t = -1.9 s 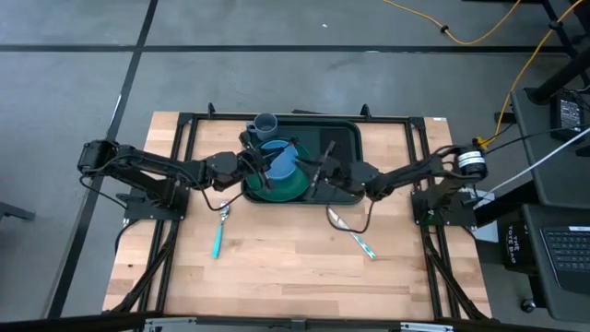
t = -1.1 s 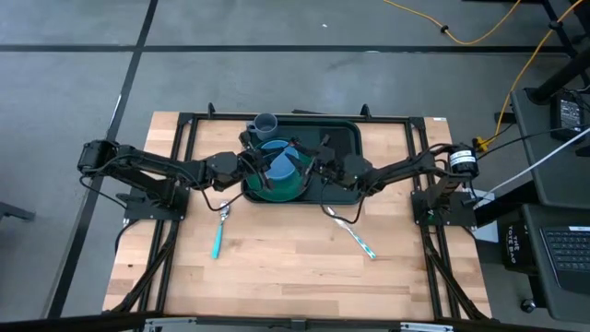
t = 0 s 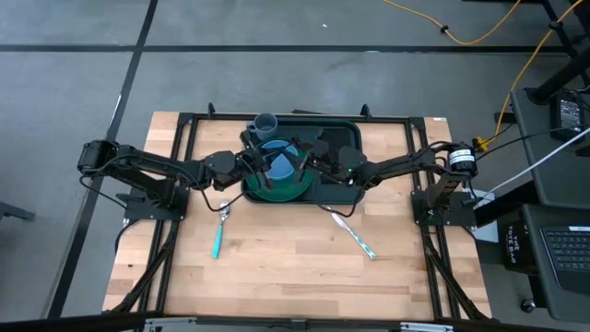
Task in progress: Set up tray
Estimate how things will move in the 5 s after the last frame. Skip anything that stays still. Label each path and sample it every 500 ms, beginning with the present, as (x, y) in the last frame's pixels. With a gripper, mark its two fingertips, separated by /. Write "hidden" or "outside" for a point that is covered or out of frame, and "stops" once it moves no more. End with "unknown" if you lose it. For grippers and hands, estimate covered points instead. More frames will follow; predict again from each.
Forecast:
iridescent metal fork: (280, 150) (279, 150) (277, 150) (276, 150) (278, 148) (298, 143) (327, 146) (334, 154) (333, 158) (346, 148) (340, 155)
robot's left gripper: (284, 148)/(284, 148) (283, 145)/(283, 145) (283, 145)/(283, 145) (283, 145)/(285, 147) (279, 150)/(283, 158) (267, 156)/(269, 162) (257, 157)/(257, 157) (258, 161)/(258, 161) stops
robot's right gripper: (280, 149)/(285, 139) (282, 144)/(286, 138) (283, 142)/(283, 141) (283, 141)/(283, 141) (283, 141)/(284, 141) (296, 139)/(296, 139) (327, 142)/(327, 142) (333, 148)/(333, 148) (333, 150)/(333, 150) (344, 138)/(344, 138) (338, 147)/(338, 147)

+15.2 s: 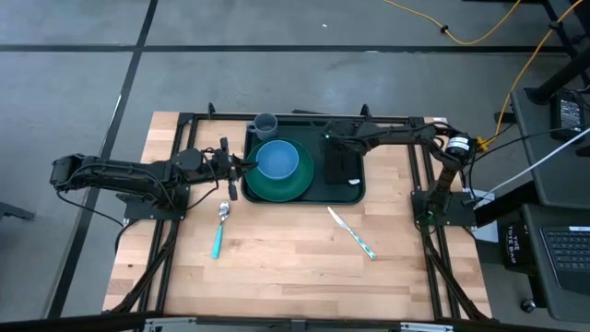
robot's left gripper: (259, 164)/(259, 164) (259, 164)/(259, 164) (259, 164)/(259, 164) (259, 164)/(259, 165) (259, 165)/(259, 165) (259, 164)/(259, 165) (259, 165)/(259, 165) (259, 165)/(259, 165) (259, 167)/(259, 167) (256, 172)/(256, 172) (243, 175)/(243, 175)
robot's right gripper: (340, 145)/(341, 145) (342, 146)/(342, 146) (341, 149)/(342, 149) (341, 149)/(341, 149) (340, 150)/(341, 150) (339, 151)/(342, 150) (339, 143)/(342, 143) (336, 137)/(336, 137) (319, 157)/(319, 157) (317, 170)/(318, 169) (316, 161)/(316, 160)

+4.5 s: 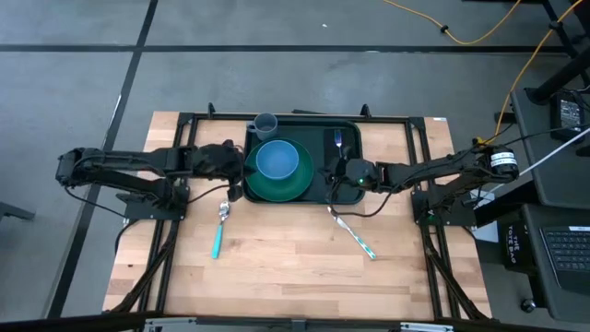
robot's left gripper: (255, 172)/(255, 172) (243, 175)/(243, 175) (237, 178)/(238, 182) (230, 178)/(233, 187) (228, 189)/(230, 197) (227, 192)/(227, 200) (222, 196)/(222, 203) (225, 198)/(224, 204) (227, 201)/(226, 208) stops

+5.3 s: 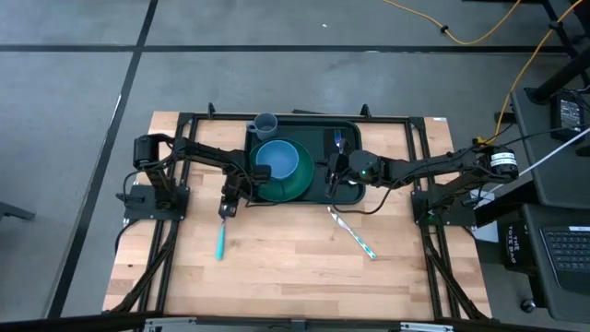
teal-handled spoon: (222, 231) (226, 231) (226, 231) (227, 226) (227, 229) (226, 229) (226, 229) (226, 232) (225, 234) (223, 237) (235, 229)
robot's left gripper: (229, 205)/(228, 207) (229, 205)/(228, 207) (225, 205)/(225, 207) (225, 200)/(225, 202) (225, 202)/(225, 205) (225, 202)/(224, 208) (218, 205)/(217, 211) (218, 207)/(217, 211) (222, 208)/(221, 213) (223, 209)/(222, 212) (223, 208)/(223, 208)

